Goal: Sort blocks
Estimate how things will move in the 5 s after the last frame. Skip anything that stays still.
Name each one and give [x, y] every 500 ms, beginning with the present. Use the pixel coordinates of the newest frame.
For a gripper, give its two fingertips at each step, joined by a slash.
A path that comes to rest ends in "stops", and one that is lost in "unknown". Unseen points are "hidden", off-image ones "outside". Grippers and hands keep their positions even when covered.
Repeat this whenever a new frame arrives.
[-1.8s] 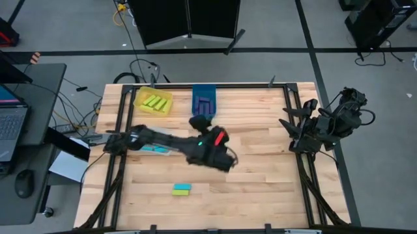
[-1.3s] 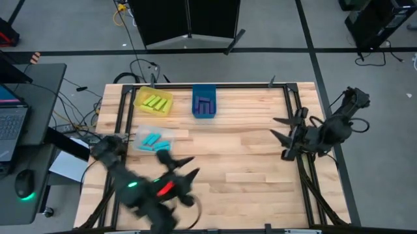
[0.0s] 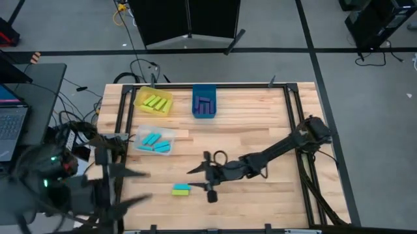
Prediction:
robot's left gripper: [147, 171]/[149, 190] [104, 129]/[103, 156] [146, 111]/[146, 133] [154, 113]/[154, 129] [150, 117]/[150, 126] [160, 126]/[161, 133] [165, 133]/[166, 140] stops
robot's right gripper: [189, 183]/[188, 173] [188, 188]/[187, 178] [196, 190]/[194, 181] [188, 190]/[188, 181] stops

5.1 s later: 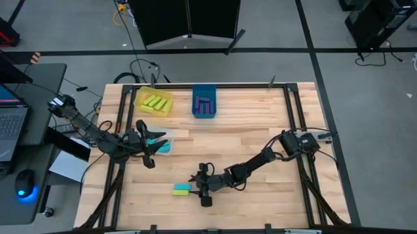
cyan block: [182, 187] [182, 187] [182, 186] [182, 185] [180, 183] [175, 179] [163, 152] [164, 139] stops
robot's left gripper: [166, 134]/[168, 140] [166, 134]/[168, 140] [166, 133]/[168, 140] [166, 133]/[168, 139] [166, 132]/[167, 139] [165, 131]/[167, 138] [164, 131]/[166, 137] [163, 131]/[165, 138] [164, 132]/[165, 139] [172, 144]/[173, 150] [186, 180]/[185, 188]
robot's right gripper: [189, 192]/[189, 182] [189, 192]/[189, 182] [189, 190]/[188, 181] [188, 188]/[187, 180] [187, 186]/[187, 181] [182, 181]/[182, 176] [166, 159]/[166, 153] [165, 143]/[166, 136] [168, 140]/[170, 130] [209, 131]/[213, 122] [222, 126]/[226, 118]

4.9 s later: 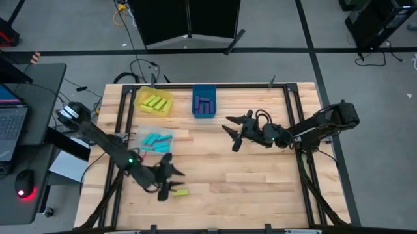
yellow-green block: [180, 192] [180, 192] [180, 192] [186, 189] [188, 159] [180, 122] hidden hidden hidden hidden [158, 103]
robot's left gripper: [185, 175]/[185, 182] [179, 187]/[179, 199] [179, 187]/[180, 196] [183, 190]/[183, 195] [197, 160]/[198, 164] [173, 103]/[177, 106] [162, 95]/[166, 97] [160, 93]/[165, 95] [164, 93]/[172, 97] [166, 106]/[168, 110] [168, 130]/[168, 131]
robot's right gripper: [222, 126]/[226, 118] [222, 127]/[225, 119] [222, 129]/[225, 121] [222, 129]/[225, 120] [222, 128]/[225, 120] [222, 129]/[225, 121] [221, 131]/[225, 122] [221, 131]/[225, 123] [222, 135]/[225, 126] [237, 134]/[238, 128] [255, 136]/[255, 135]

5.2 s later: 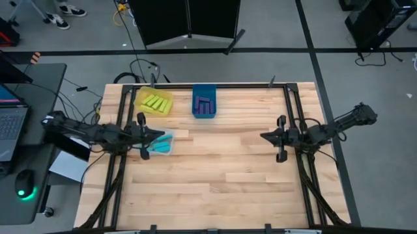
robot's right gripper: [260, 135]/[260, 135] [264, 137]/[264, 137] [265, 141]/[265, 141] [267, 151]/[267, 151] [267, 157]/[266, 155] stops

